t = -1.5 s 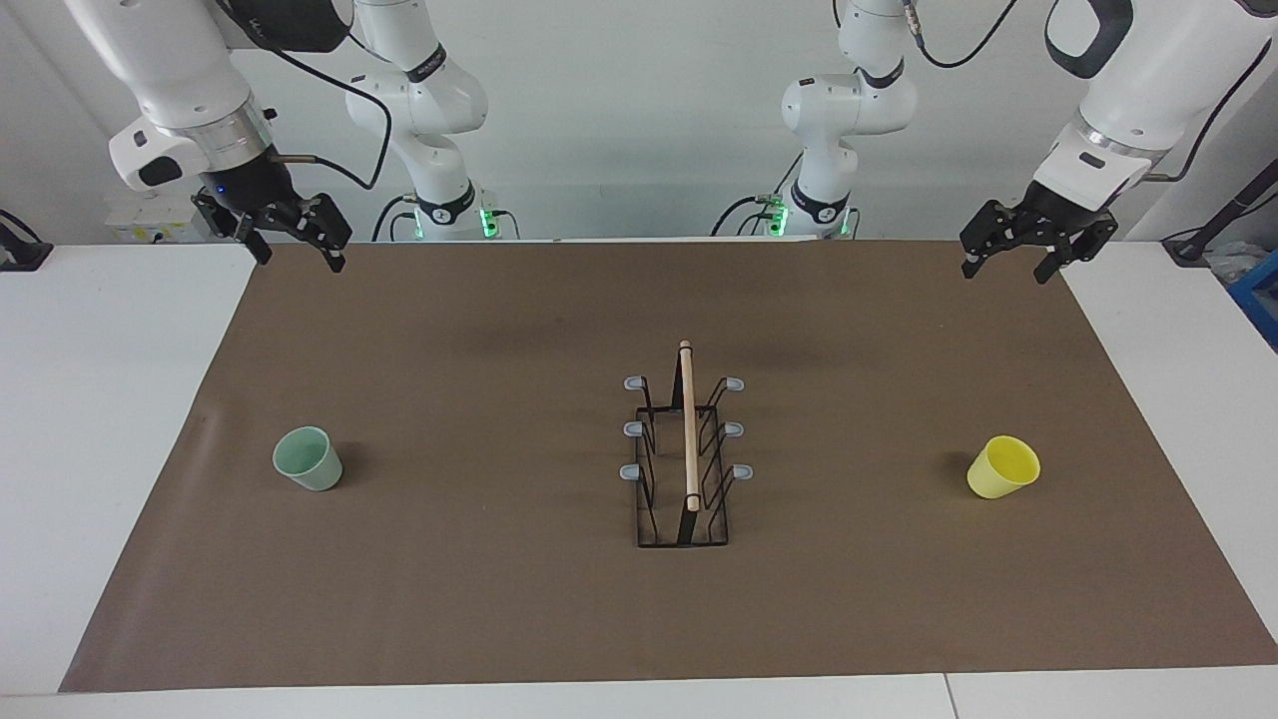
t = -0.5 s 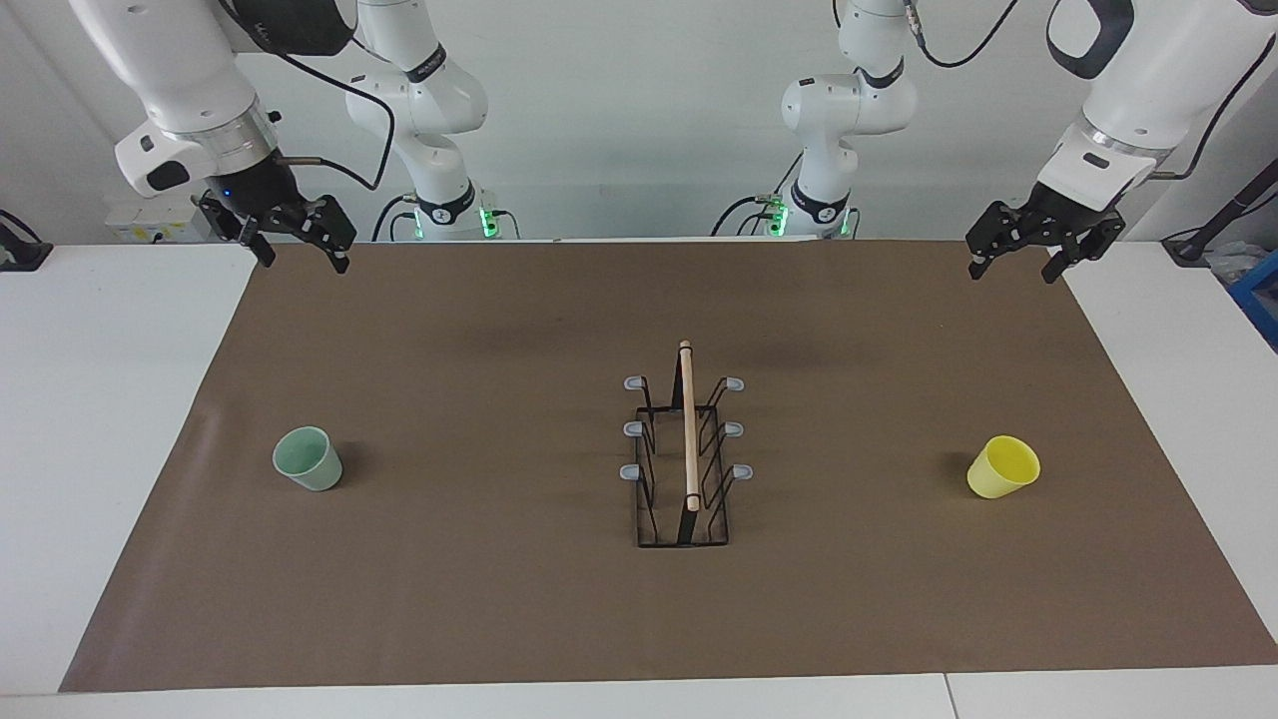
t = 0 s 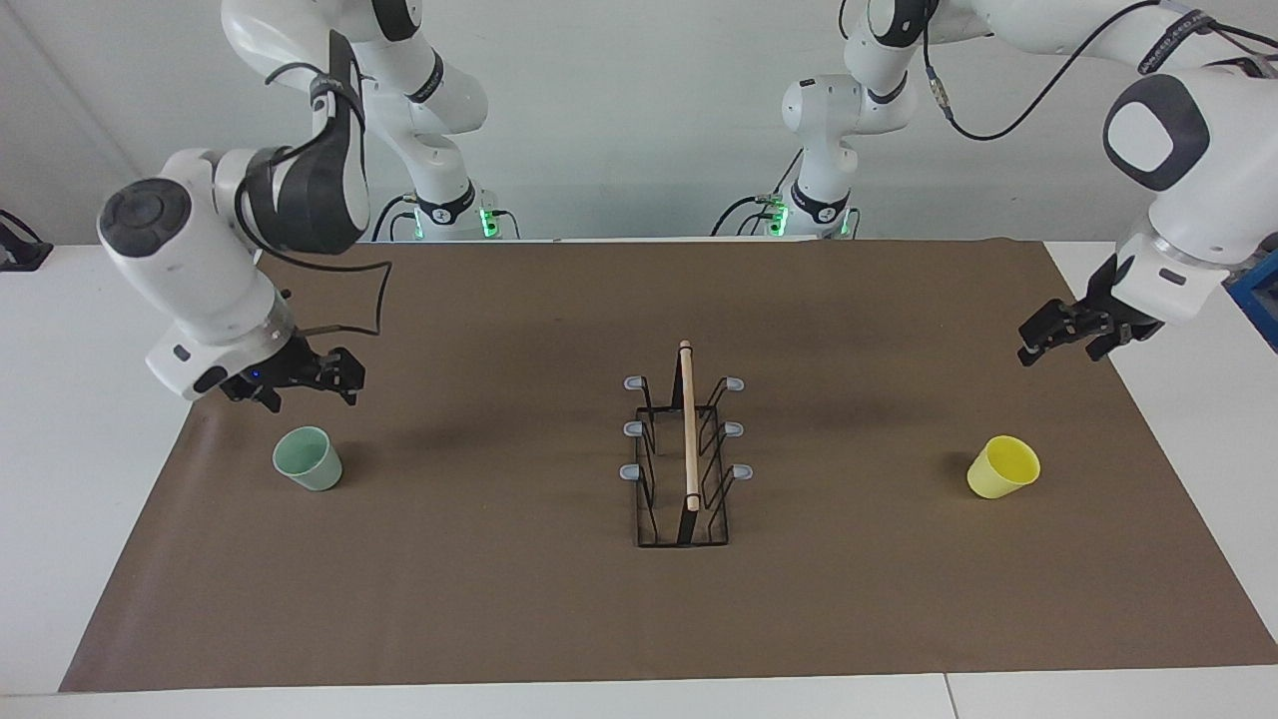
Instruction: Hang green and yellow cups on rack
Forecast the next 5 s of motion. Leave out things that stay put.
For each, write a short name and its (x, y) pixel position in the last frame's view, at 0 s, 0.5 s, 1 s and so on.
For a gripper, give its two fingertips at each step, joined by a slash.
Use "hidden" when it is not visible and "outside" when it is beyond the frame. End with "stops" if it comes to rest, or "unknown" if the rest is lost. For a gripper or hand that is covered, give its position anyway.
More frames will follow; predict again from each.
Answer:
green cup: (307, 459) (307, 459) (307, 459) (307, 459) (307, 459) (303, 458) (293, 461) (298, 463) (372, 476) (451, 469) (488, 459)
yellow cup: (1002, 467) (1002, 467) (1002, 467) (1002, 467) (1002, 467) (1002, 467) (1002, 468) (1005, 472) (1031, 468) (1019, 432) (988, 401)
robot's left gripper: (1029, 365)/(1091, 359) (1047, 458)/(1085, 429) (1074, 496)/(1076, 447) (1101, 522)/(1069, 468) (1053, 510)/(1017, 461) (1031, 494)/(990, 448) (1026, 496)/(976, 456) (1009, 512)/(966, 481) (1040, 511)/(997, 485) (1032, 475)/(992, 448) (981, 426)/(956, 400)
robot's right gripper: (278, 399)/(348, 394) (281, 489)/(348, 461) (318, 521)/(354, 470) (320, 508)/(345, 457) (315, 500)/(336, 451) (304, 492)/(325, 444) (299, 493)/(312, 459) (297, 494)/(319, 463) (349, 500)/(385, 471) (432, 498)/(470, 467) (498, 480)/(538, 446)

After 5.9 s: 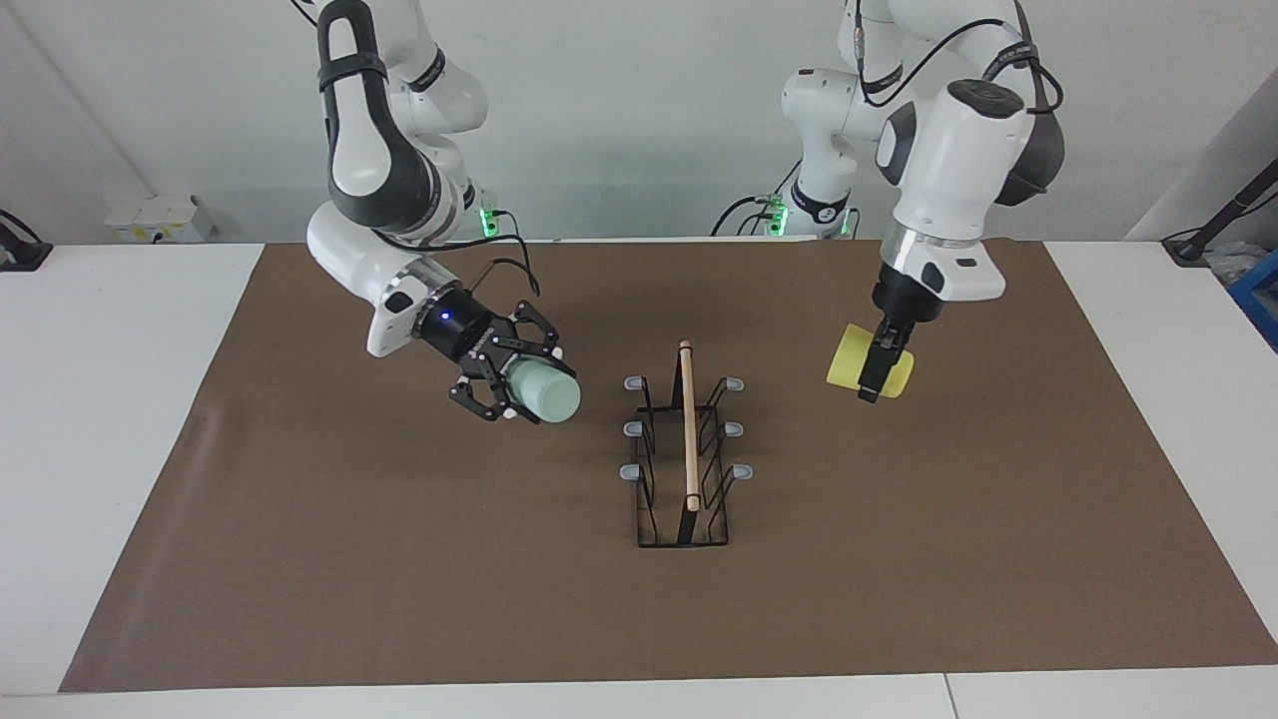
green cup: (543, 389) (585, 347) (597, 336) (609, 347) (621, 359) (625, 362) (625, 372) (638, 387) (642, 399) stops
yellow cup: (871, 362) (795, 367) (777, 367) (754, 381) (730, 395) stops
robot's left gripper: (848, 401)/(866, 378) (792, 401)/(819, 381) (771, 399)/(801, 381) (742, 403)/(774, 386) (730, 408)/(766, 388) (731, 398)/(778, 373) (803, 385)/(858, 358) (889, 353)/(954, 340) (979, 319)/(1047, 318) (990, 288)/(1059, 290) (979, 275)/(1048, 279)
robot's right gripper: (548, 414)/(579, 372) (589, 378)/(615, 333) (602, 365)/(623, 317) (621, 387)/(636, 342) (631, 389)/(643, 344) (633, 388)/(645, 343) (632, 396)/(645, 352) (630, 409)/(646, 366) (631, 414)/(655, 355) (566, 433)/(601, 374) (508, 448)/(546, 389)

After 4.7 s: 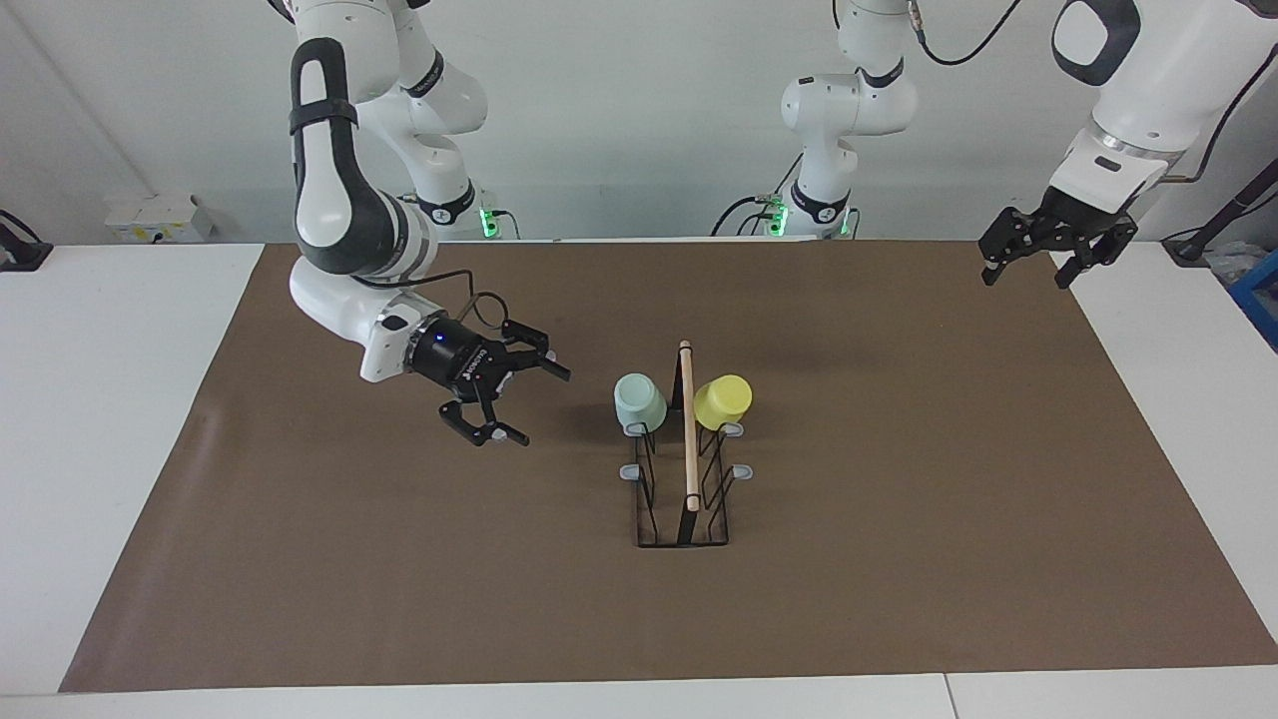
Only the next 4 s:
robot's left gripper: (990, 278)/(1058, 281) (970, 274)/(1039, 279) (962, 268)/(1031, 275) stops
robot's right gripper: (531, 440)/(568, 381) (481, 456)/(524, 398) (412, 462)/(477, 420) (355, 434)/(432, 417) (306, 353)/(384, 355) (250, 266)/(321, 276) (245, 244)/(314, 254) (257, 244)/(327, 253) (258, 244)/(328, 253)

